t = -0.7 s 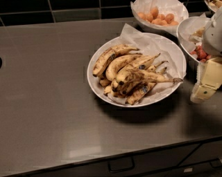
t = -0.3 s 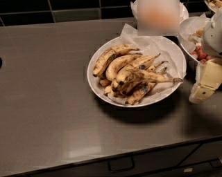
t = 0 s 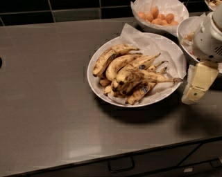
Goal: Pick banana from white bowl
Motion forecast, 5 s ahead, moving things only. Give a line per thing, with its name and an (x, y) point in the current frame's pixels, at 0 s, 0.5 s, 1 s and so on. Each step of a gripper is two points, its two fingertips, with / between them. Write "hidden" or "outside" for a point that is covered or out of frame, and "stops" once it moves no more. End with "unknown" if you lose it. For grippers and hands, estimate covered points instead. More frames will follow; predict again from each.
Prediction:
robot gripper with cream fingers: (186, 102)/(182, 42) (172, 97)/(168, 58) (165, 91)/(162, 64) (161, 86)/(158, 64) (157, 81)/(155, 64) (155, 83)/(153, 67) (154, 86)/(152, 70) (153, 86)/(152, 70) (152, 86)/(151, 70) (151, 86)/(151, 70) (150, 86)/(151, 70)

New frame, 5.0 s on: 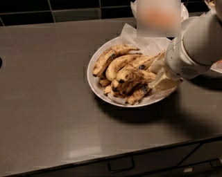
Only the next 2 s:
brown-spotted yellow banana: (144, 76) (144, 76) (144, 76) (142, 76) (137, 74)
robot gripper with cream fingers: (150, 86)/(151, 70) (149, 86)/(149, 70) (148, 87)/(148, 71) (147, 86)/(147, 69) (147, 82)/(145, 65)

